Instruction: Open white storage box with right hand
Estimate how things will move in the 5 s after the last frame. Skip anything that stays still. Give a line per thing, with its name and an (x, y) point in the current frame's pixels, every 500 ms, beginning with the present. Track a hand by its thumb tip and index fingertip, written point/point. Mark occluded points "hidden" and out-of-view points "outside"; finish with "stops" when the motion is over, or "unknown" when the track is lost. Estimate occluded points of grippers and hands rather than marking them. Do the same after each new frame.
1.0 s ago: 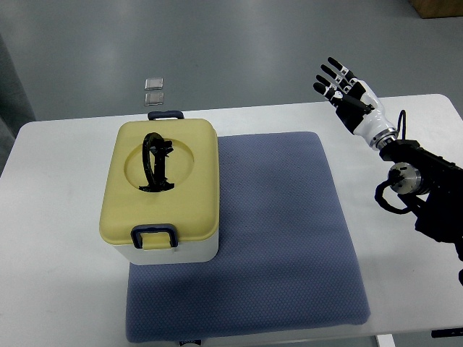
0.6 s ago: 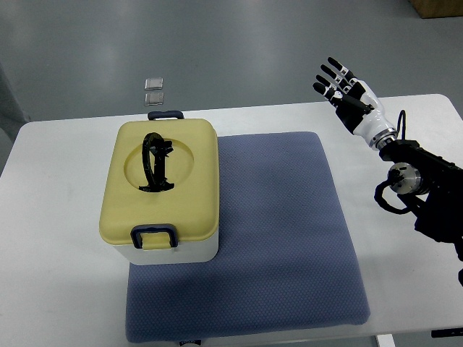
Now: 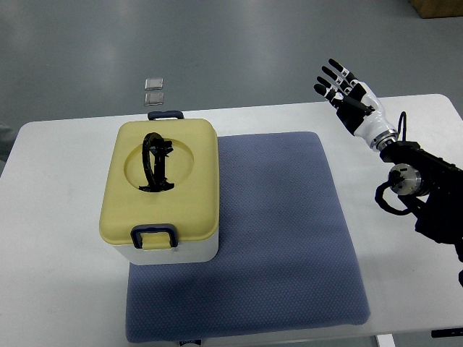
yellow lid with black handle: (161, 180) (161, 180) (161, 180) (161, 180) (161, 180) (161, 180) (161, 180) (158, 180) (156, 181) (154, 181) (153, 141)
white and black robot hand: (318, 88)/(331, 61) (321, 82)/(336, 55) (297, 64)/(310, 22) (221, 96)/(186, 33) (192, 156)/(128, 116) (169, 175)/(114, 165) (163, 170)/(128, 169) (161, 169)/(130, 170) (159, 167)/(132, 172) (157, 166)/(135, 173) (166, 123)/(141, 127)

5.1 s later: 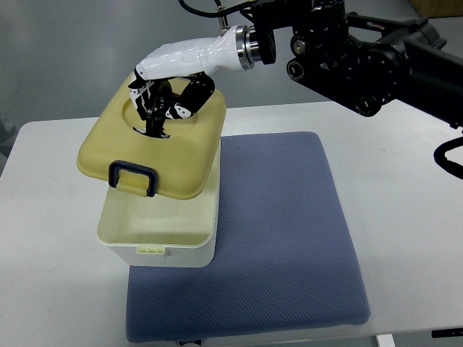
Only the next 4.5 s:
yellow lid with black handle: (153, 133) (212, 111) (243, 131) (265, 155) (280, 172) (282, 177) stops
white and black robot hand: (168, 114)/(143, 117) (227, 90)/(206, 90) (255, 113)/(236, 112) (275, 140)/(258, 139) (289, 162)/(272, 161) (289, 176)/(262, 161) (281, 169)/(244, 129) (273, 137)/(254, 91) (285, 109)/(289, 73) (292, 92)/(310, 61)

